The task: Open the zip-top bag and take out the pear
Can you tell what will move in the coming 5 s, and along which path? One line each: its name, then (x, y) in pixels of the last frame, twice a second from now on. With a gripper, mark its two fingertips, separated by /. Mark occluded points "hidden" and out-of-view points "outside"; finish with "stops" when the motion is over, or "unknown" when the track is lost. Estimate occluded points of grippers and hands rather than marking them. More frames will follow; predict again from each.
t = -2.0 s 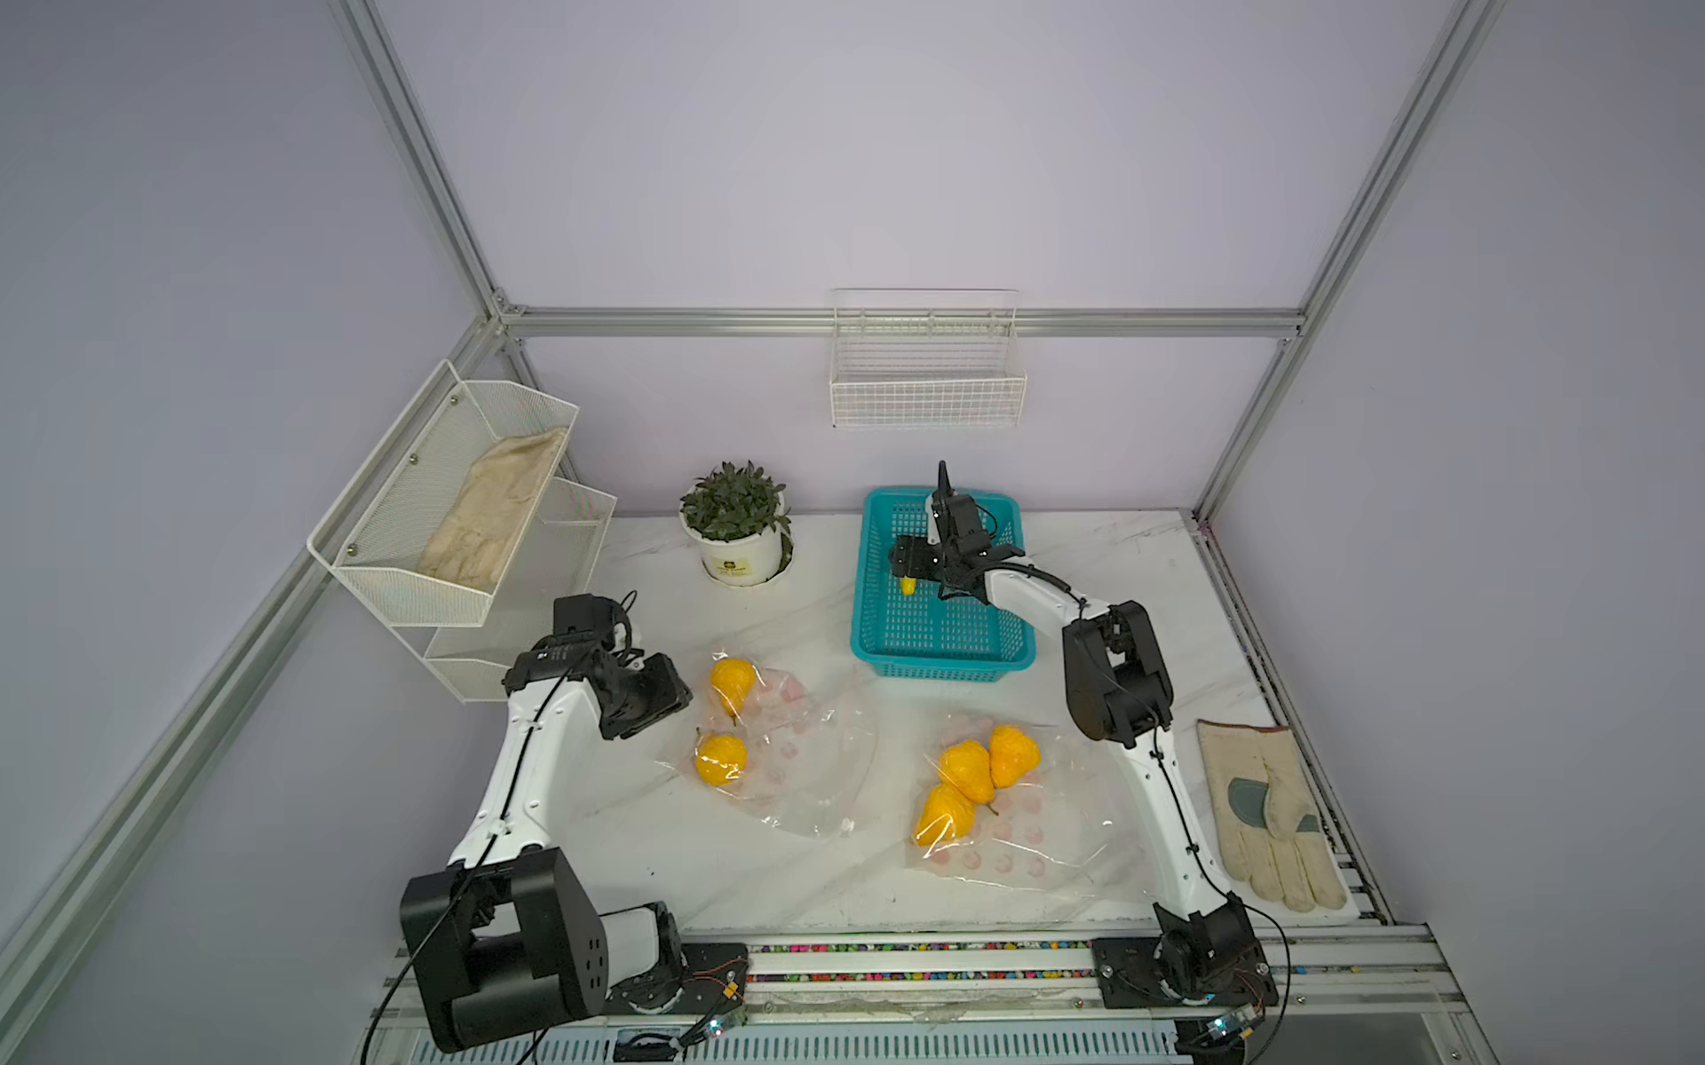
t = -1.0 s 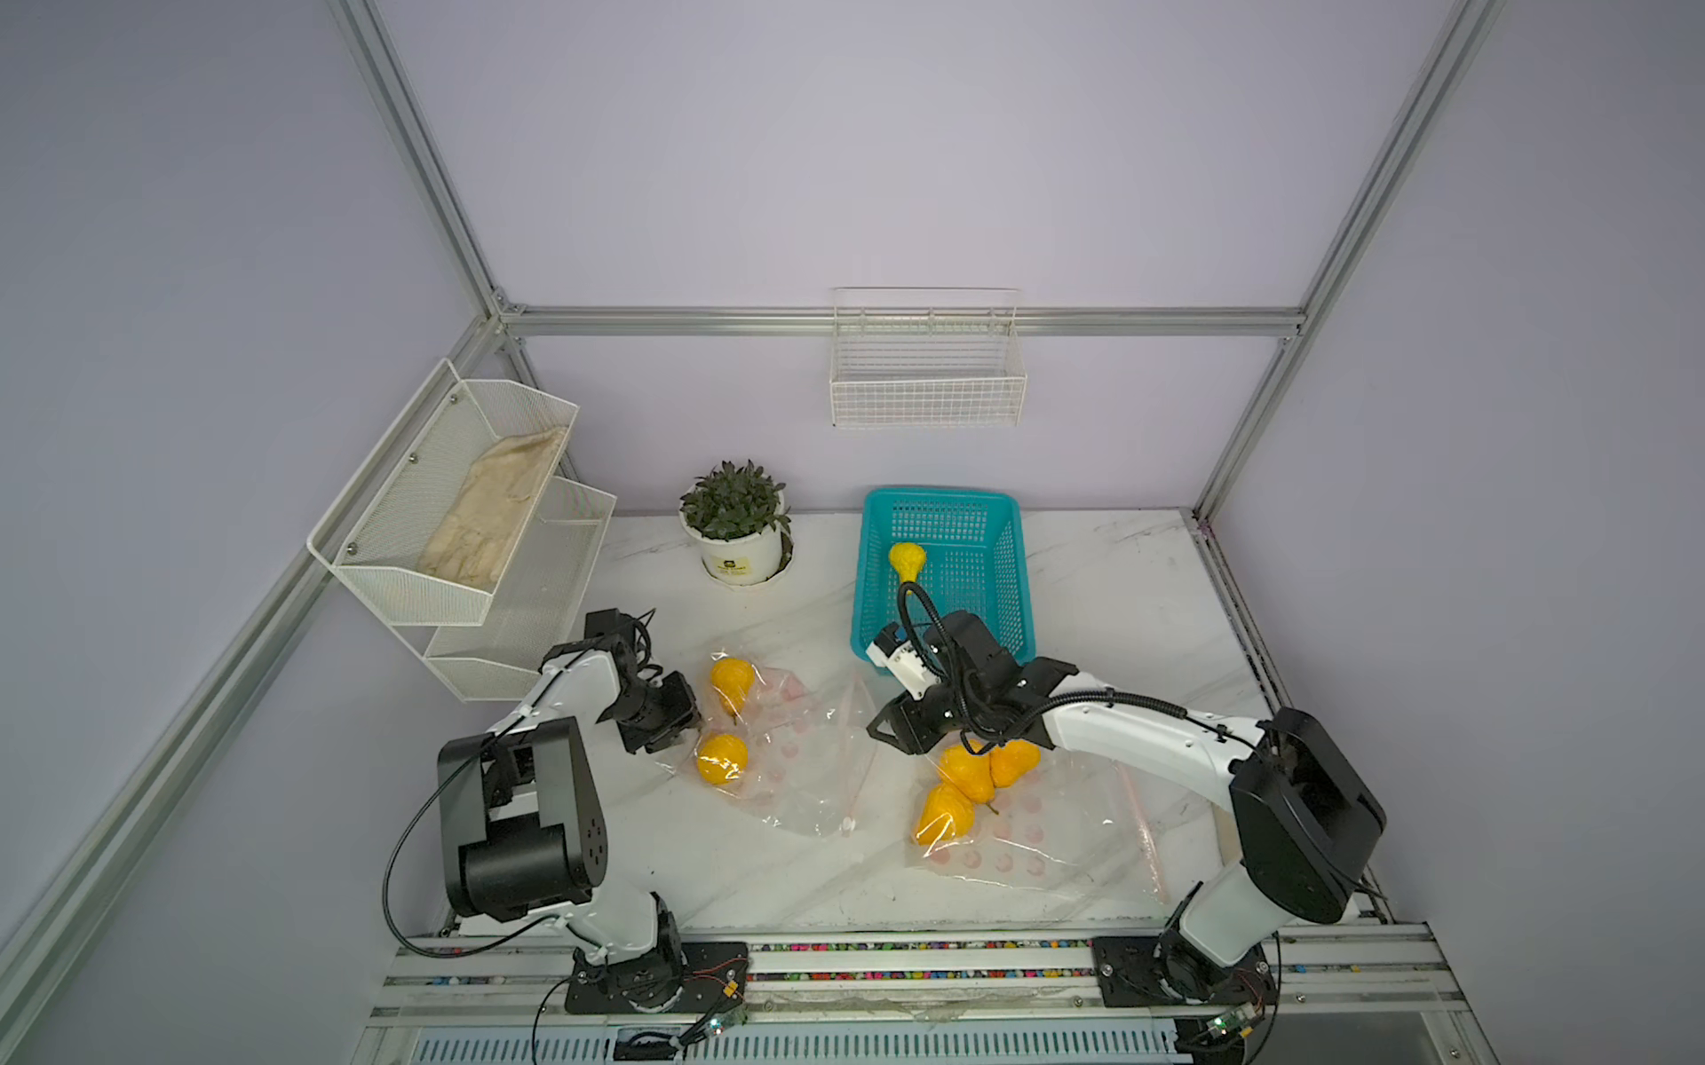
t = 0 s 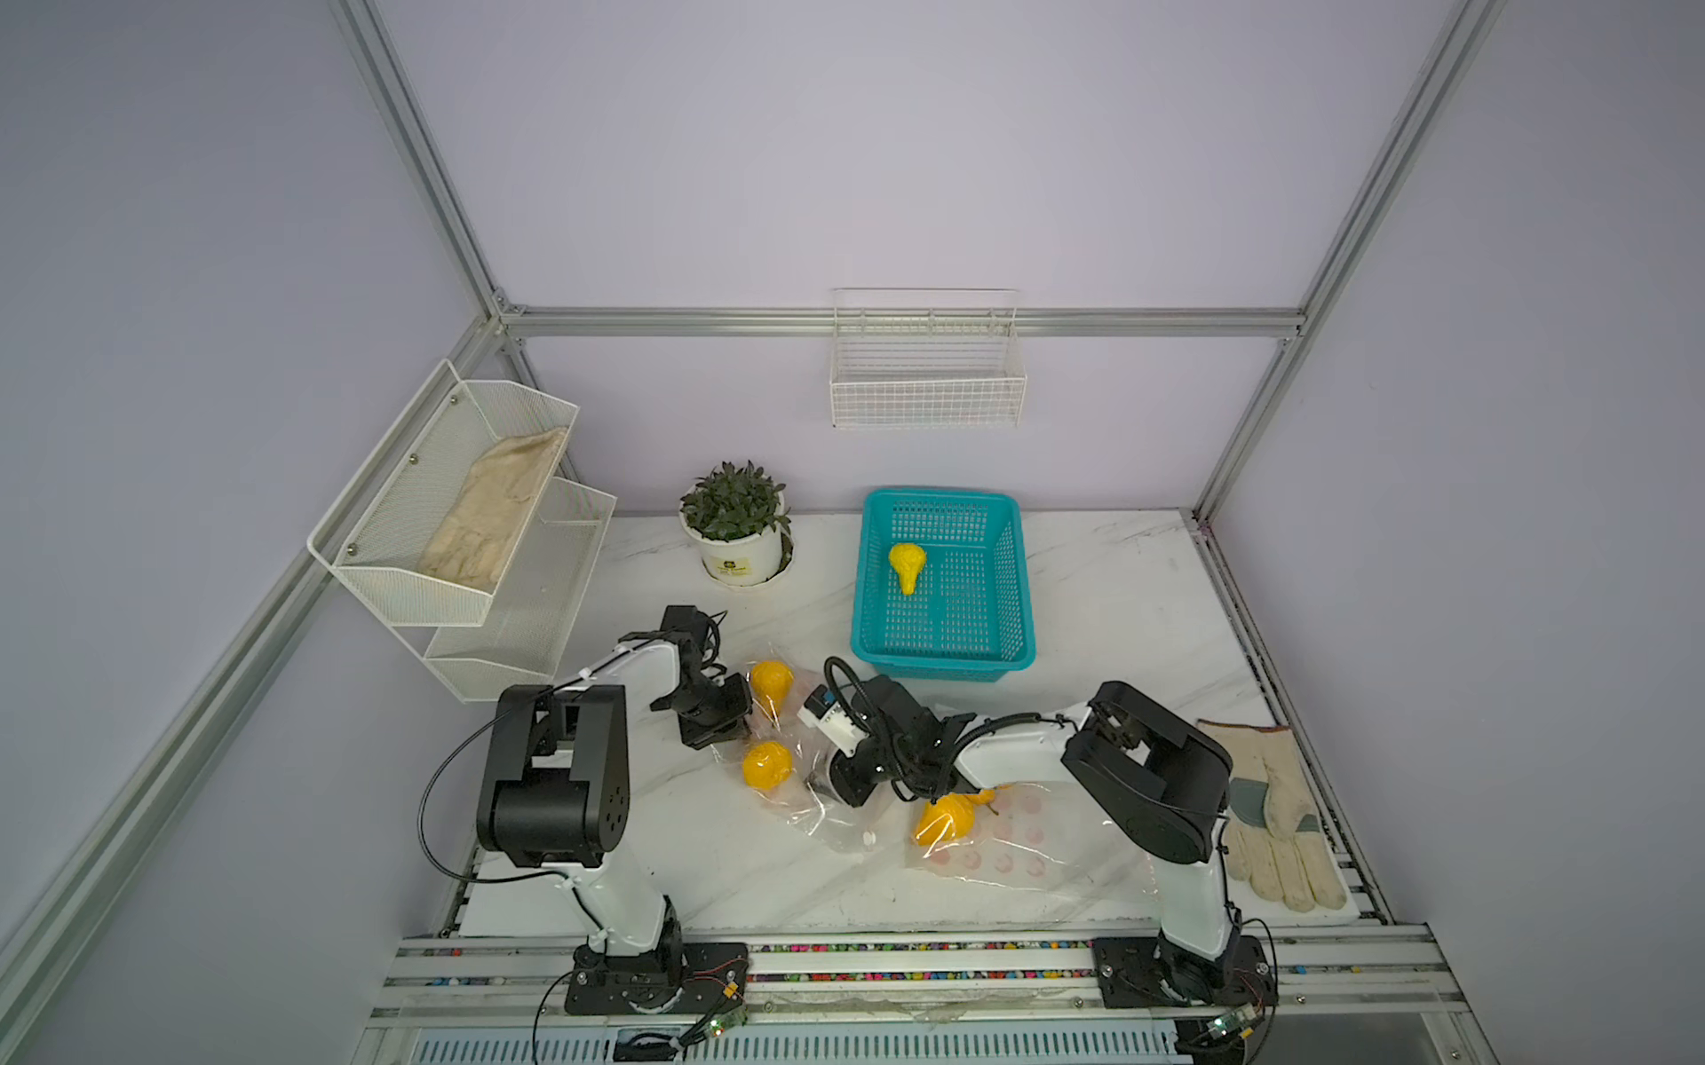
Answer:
yellow pear: (767, 764) (762, 761) (765, 761) (773, 761) (771, 760) (766, 759) (770, 761) (775, 762) (792, 764) (834, 765) (874, 755)
yellow pear: (770, 684) (794, 687) (797, 687) (802, 689) (802, 686) (802, 684) (804, 684) (805, 684) (809, 684) (808, 689) (789, 686)
robot's right gripper: (804, 786)/(816, 771) (779, 786)/(789, 764) (767, 760)/(774, 743) (802, 781)/(812, 761) (812, 778)/(821, 761) (786, 768)/(795, 753) (754, 774)/(767, 744) (749, 789)/(771, 734) (765, 772)/(786, 736) (814, 783)/(832, 746) (855, 771)/(877, 734)

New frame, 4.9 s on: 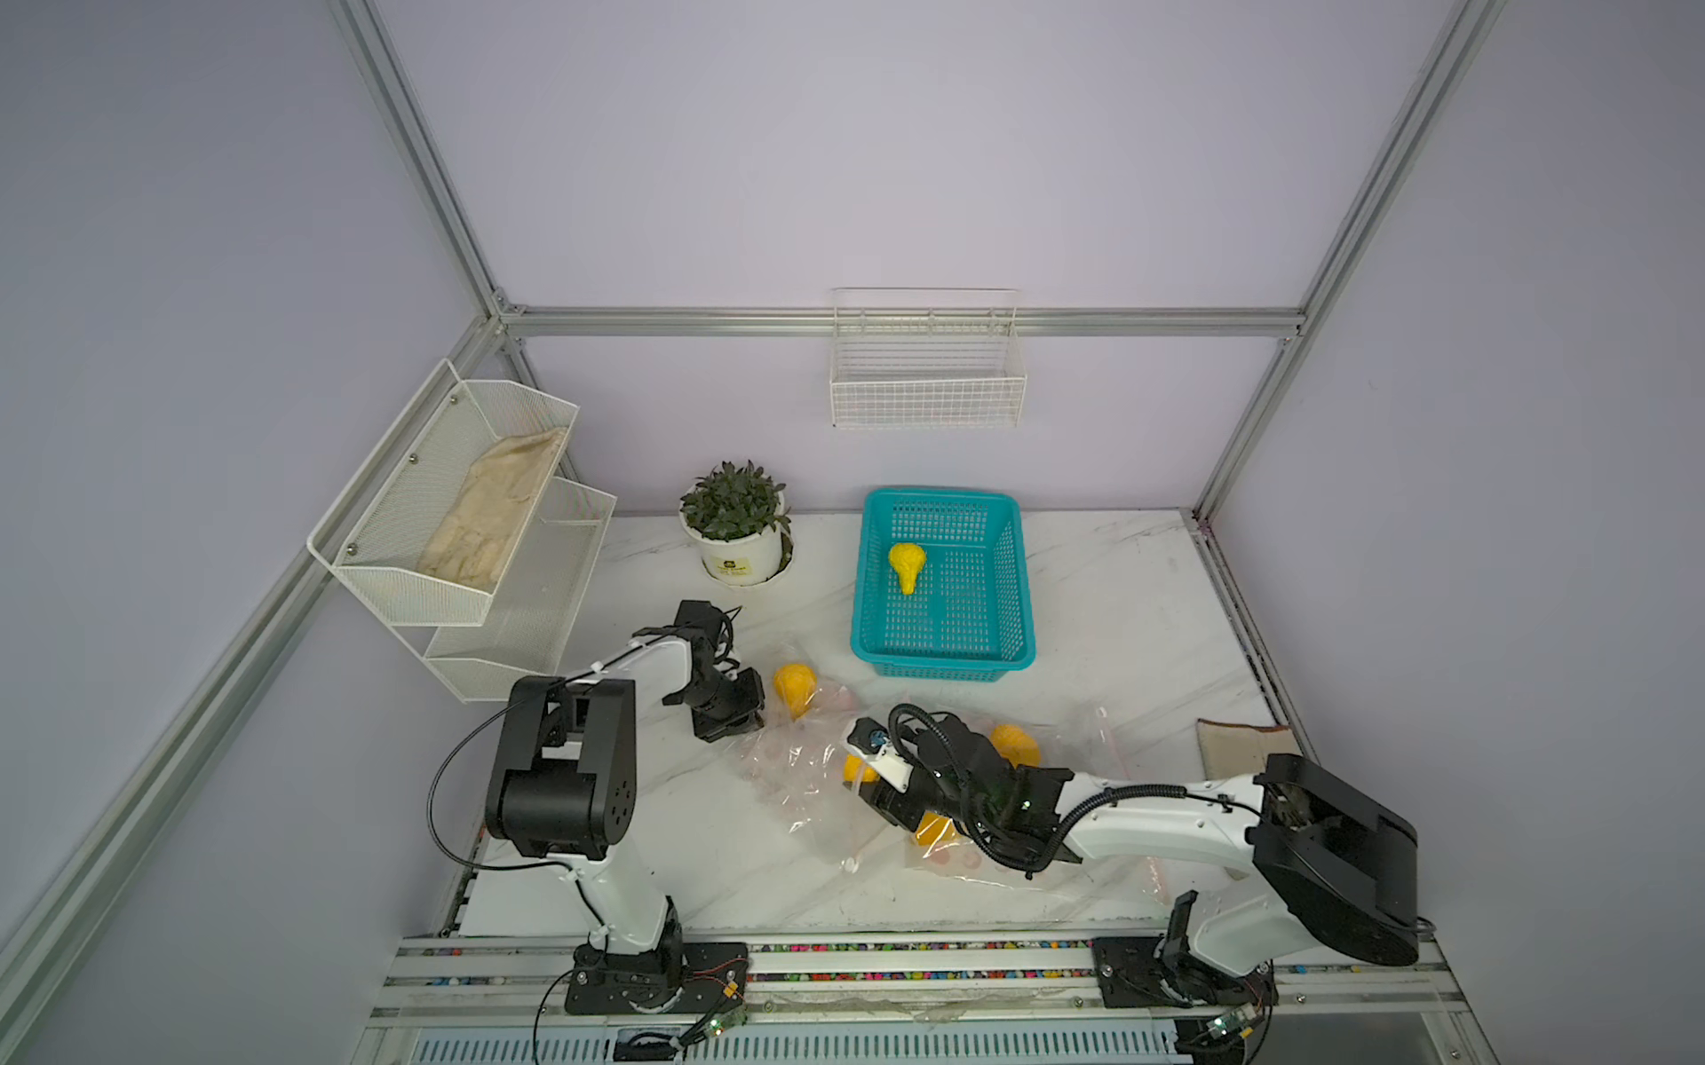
yellow pear: (866, 769) (908, 700) (916, 559) (930, 580) stops
robot's left gripper: (760, 728)/(760, 727) (738, 727)/(739, 727) (740, 728)/(741, 728) (742, 728)/(743, 728) (743, 728)/(743, 728) (743, 728)/(743, 728) (743, 728)/(743, 728) (743, 729)/(743, 729) (744, 729)/(745, 729) (762, 734)/(762, 733) (785, 751)/(786, 751)
robot's right gripper: (849, 781)/(868, 743) (890, 706)/(919, 674) (901, 575)/(932, 559) (916, 590)/(945, 582) (915, 570)/(960, 564) (924, 543)/(962, 533) (909, 736)/(920, 719) (869, 785)/(875, 771) (832, 768)/(839, 751) (805, 770)/(813, 757) (783, 716)/(794, 706)

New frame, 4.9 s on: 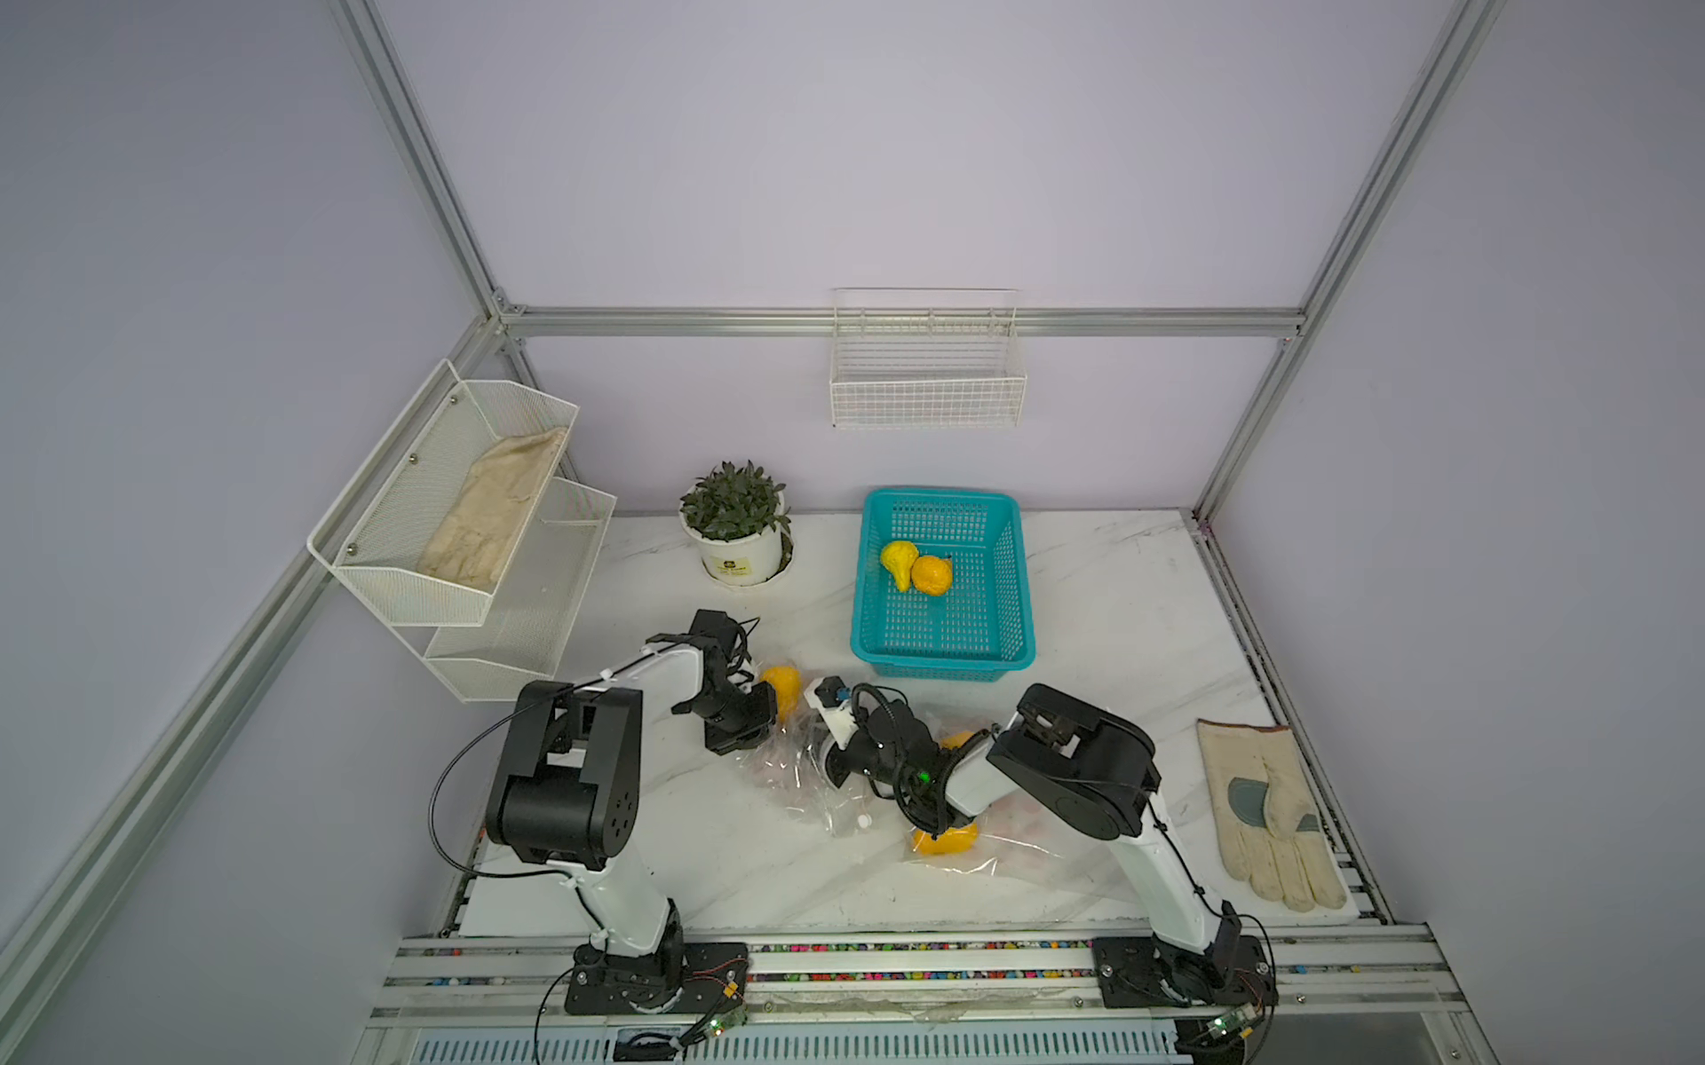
yellow pear: (781, 690) (783, 682) (786, 674) (787, 666) (774, 704) (773, 729) (772, 745) (770, 758) (795, 761) (849, 728) (913, 618)
clear zip-top bag: (810, 745) (810, 740) (810, 735) (805, 728) (800, 722) (786, 744) (788, 751) (781, 756) (773, 761) stops
robot's left gripper: (778, 744)/(778, 744) (753, 732)/(776, 723) (754, 650)/(785, 635) (781, 646)/(781, 646) (745, 622)/(746, 622) (757, 671)/(757, 671) (782, 698)/(783, 698) (792, 703)/(793, 703) (758, 702)/(758, 702) (731, 703)/(731, 702) (728, 703)/(729, 703)
robot's right gripper: (786, 737)/(797, 724) (807, 712)/(820, 703) (806, 726)/(818, 715) (803, 731)/(814, 720) (805, 734)/(813, 726) (791, 763)/(816, 728) (771, 767)/(801, 715) (750, 783)/(767, 730) (780, 781)/(791, 742) (829, 755)/(847, 714) (904, 631)/(936, 605)

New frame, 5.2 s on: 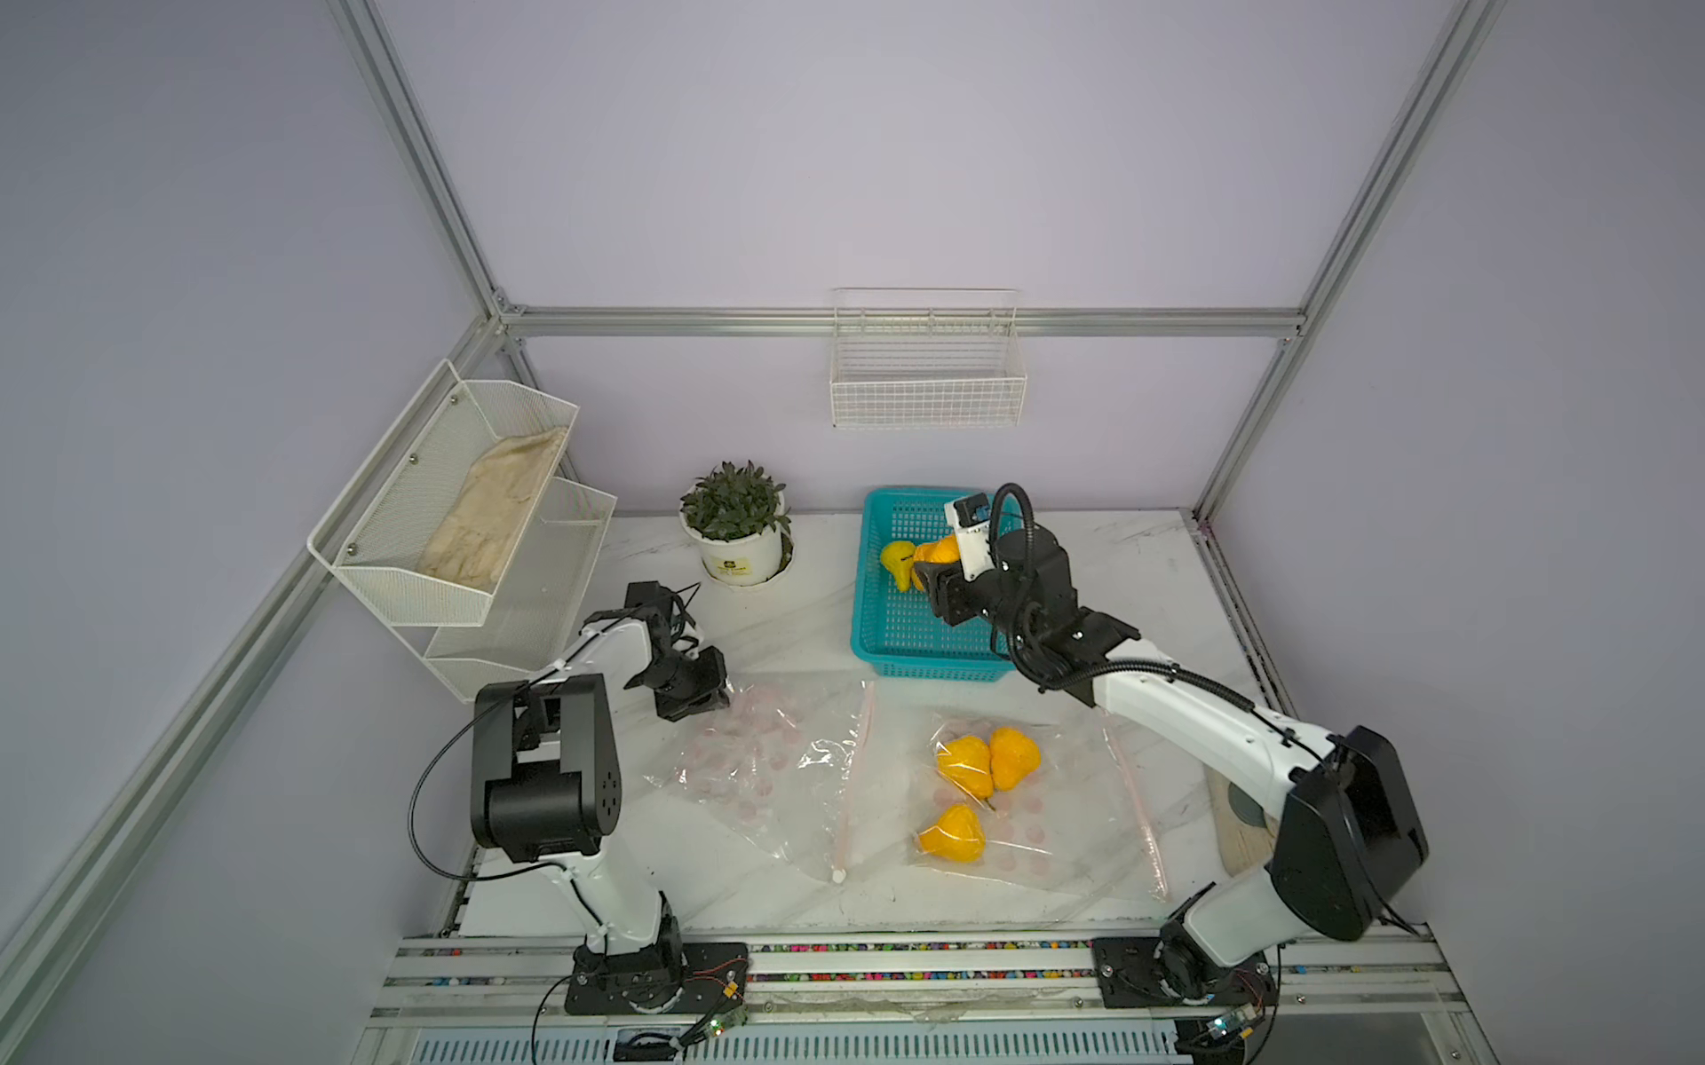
yellow pear: (940, 554) (964, 556) stops
clear zip-top bag: (770, 761) (773, 761) (760, 754) (717, 724) (699, 686) stops
clear zip-top bag: (1028, 799) (1028, 799) (1028, 799) (1028, 799) (1028, 799) (1028, 799) (1028, 799) (1028, 799) (1028, 799) (983, 789) (903, 766)
yellow pear: (951, 836) (951, 836) (951, 836) (951, 836) (951, 836) (951, 836) (951, 836) (951, 836) (951, 836) (906, 818) (826, 789)
yellow pear: (964, 767) (964, 767) (964, 767) (964, 767) (964, 767) (964, 767) (964, 767) (964, 767) (964, 766) (927, 758) (863, 745)
yellow pear: (1012, 756) (1012, 756) (1012, 756) (1012, 756) (1012, 756) (1012, 756) (1012, 756) (1012, 756) (1012, 756) (978, 750) (918, 740)
robot's left gripper: (728, 702)/(728, 702) (717, 692)/(718, 692) (694, 688)/(695, 688) (649, 636)/(649, 636) (656, 564)/(658, 562) (650, 554)/(685, 530) (847, 654)/(878, 645) (931, 727)/(960, 719) (953, 719)/(954, 718) (938, 714)/(938, 714) (851, 670)/(851, 670)
robot's right gripper: (916, 566)/(952, 551) (935, 546)/(969, 550) (940, 530)/(993, 541) (955, 503)/(1015, 513) (993, 569)/(1056, 574) (1058, 618)/(1123, 629) (1099, 690)/(1147, 713) (1097, 717)/(1143, 744) (1066, 717)/(1105, 745) (1077, 729)/(1078, 730) (1015, 720)/(1016, 721)

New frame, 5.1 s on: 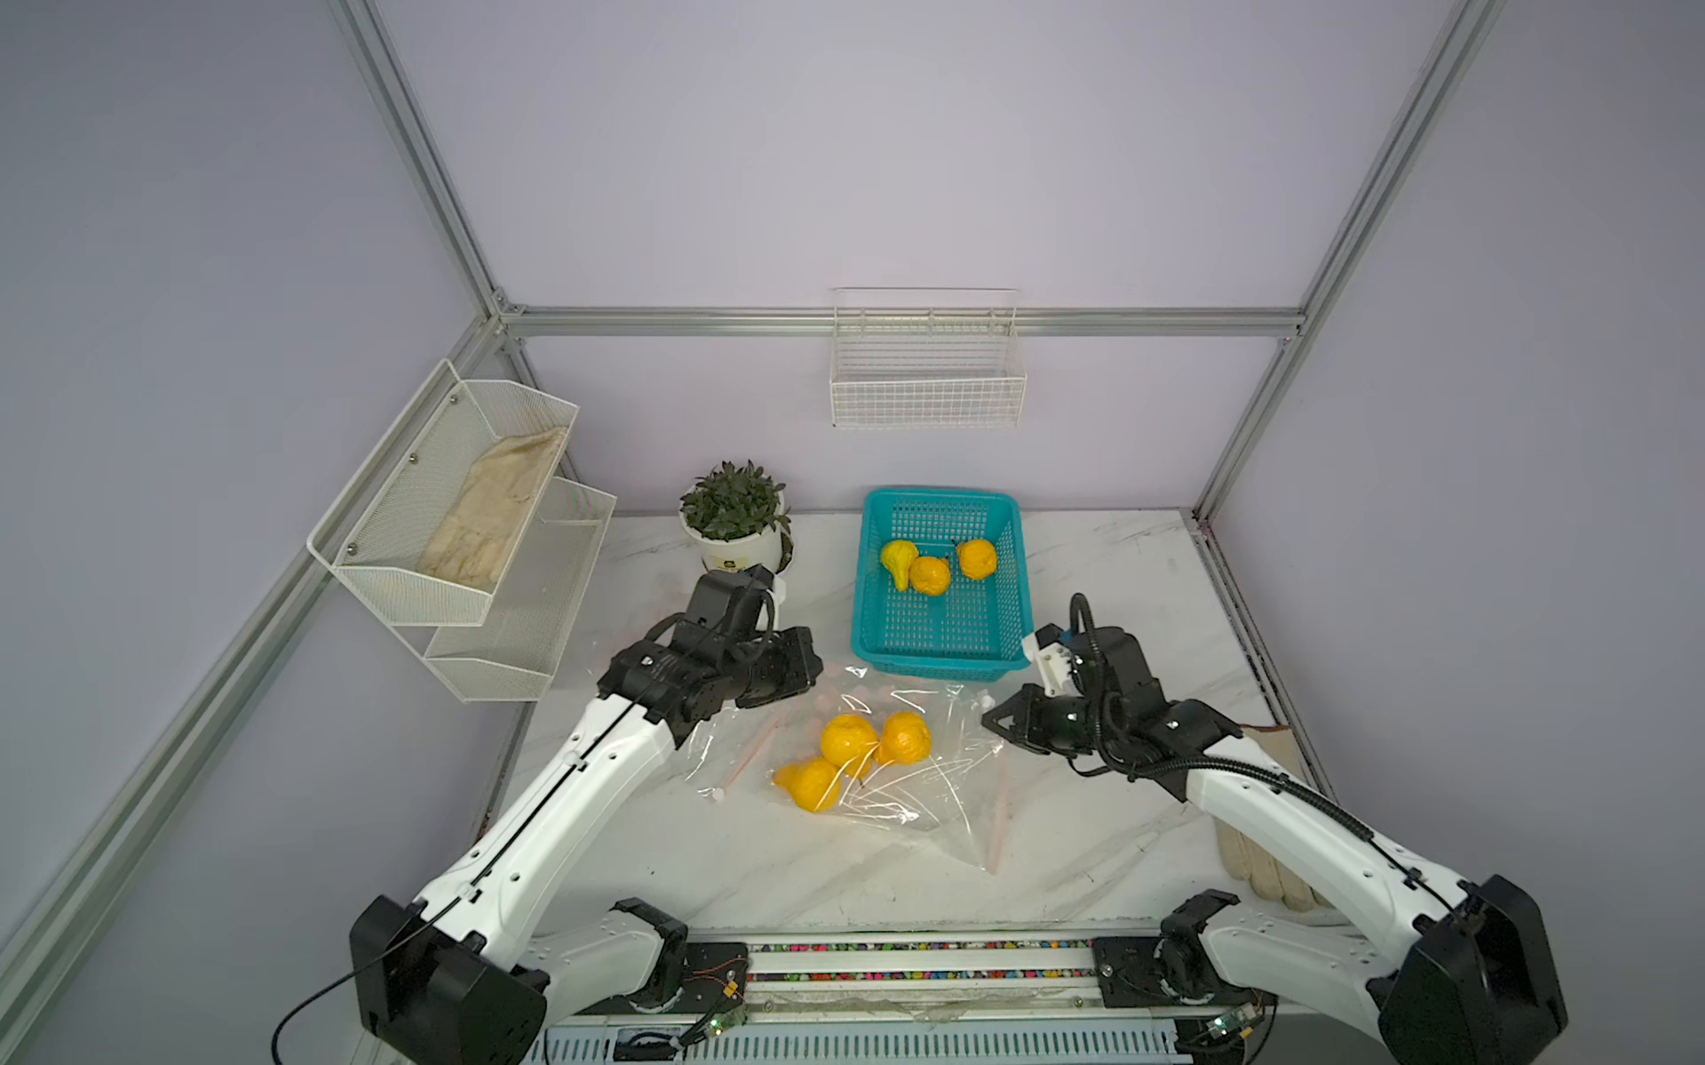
clear zip-top bag: (698, 684) (698, 684) (698, 684) (698, 684) (698, 683) (698, 681) (699, 678) (705, 674) (715, 670) stops
clear zip-top bag: (887, 761) (738, 727) (738, 745) (753, 759) (745, 757) (739, 755) (736, 753) (744, 751) (751, 754) stops
yellow pear: (810, 783) (659, 725) (670, 733) (673, 735) (666, 728) (665, 726) (666, 727) (688, 733) hidden hidden hidden
yellow pear: (850, 743) (723, 748) (714, 747) (716, 744) (714, 747) (712, 749) (712, 751) (730, 757) (739, 763) stops
yellow pear: (906, 738) (756, 787) (738, 782) (742, 780) (743, 780) (743, 780) (745, 781) (750, 787) (751, 792) stops
robot's left gripper: (821, 665)/(821, 665) (712, 589)/(712, 589) (722, 603)/(757, 594) (819, 681)/(857, 692) (849, 746)/(883, 768) (829, 740)/(851, 758) (833, 743)/(834, 743) (826, 711)/(827, 712) (829, 741)/(829, 742) (826, 744)/(826, 744) (819, 716)/(834, 753)
robot's right gripper: (985, 720)/(987, 720) (823, 724)/(825, 724) (834, 701)/(870, 707) (932, 650)/(969, 660) (961, 645)/(997, 655) (963, 647)/(1000, 658) (963, 649)/(997, 658) (917, 675)/(934, 657) (883, 703)/(875, 668) (862, 733)/(854, 715) (855, 723)/(854, 722)

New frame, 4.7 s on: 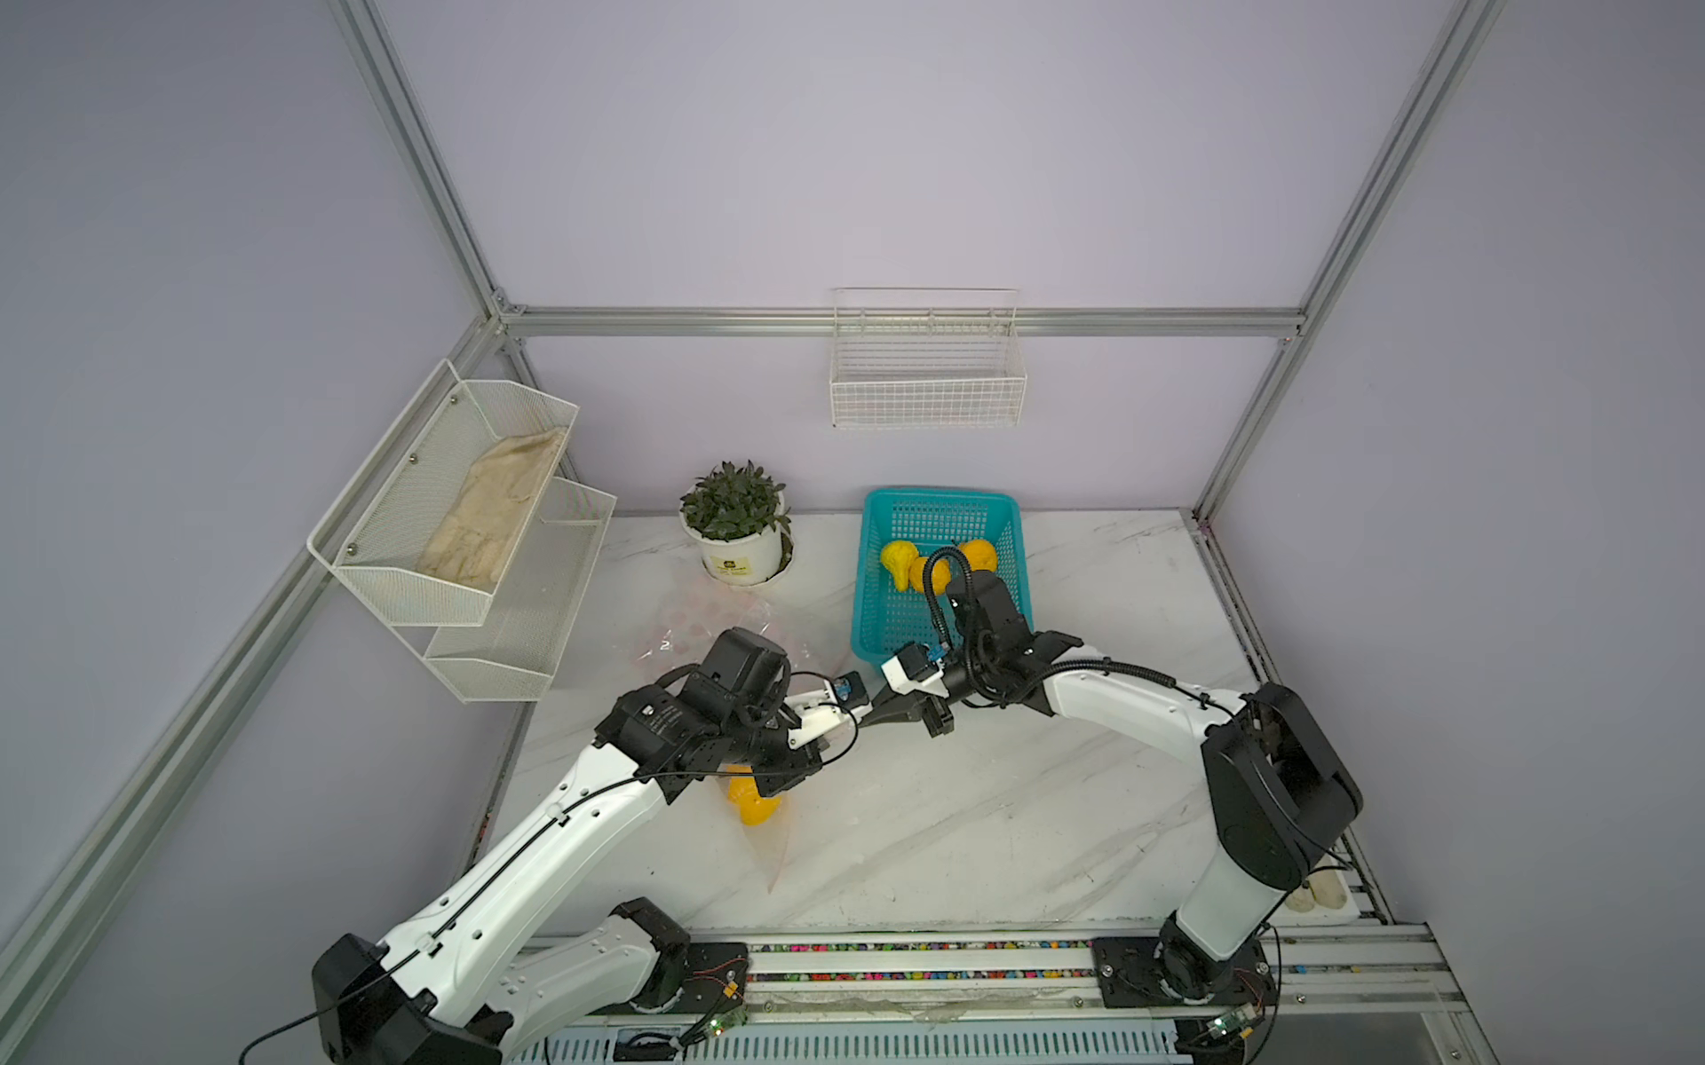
clear zip-top bag: (754, 759) (758, 761) (759, 761) (761, 757) (765, 753) (765, 728) (771, 701) stops
yellow pear: (757, 799) (759, 799) (761, 797) (766, 796) (767, 793) (767, 775) hidden (815, 732) (806, 744) (799, 740) hidden
robot's left gripper: (825, 744)/(826, 745) (838, 685)/(857, 723) (862, 701)/(868, 712) (854, 704)/(861, 716) (851, 704)/(853, 708) (840, 730)/(842, 734) (825, 758)/(827, 761) (802, 722)/(828, 743) (865, 706)/(882, 709) (855, 730)/(872, 732) (854, 731)/(868, 732)
robot's right gripper: (856, 725)/(855, 724) (852, 718)/(852, 717) (851, 715)/(850, 714) (849, 711)/(848, 710) (847, 702)/(847, 701) (856, 653)/(856, 653) (874, 601)/(875, 600) (872, 627)/(872, 627) (863, 648)/(863, 647) stops

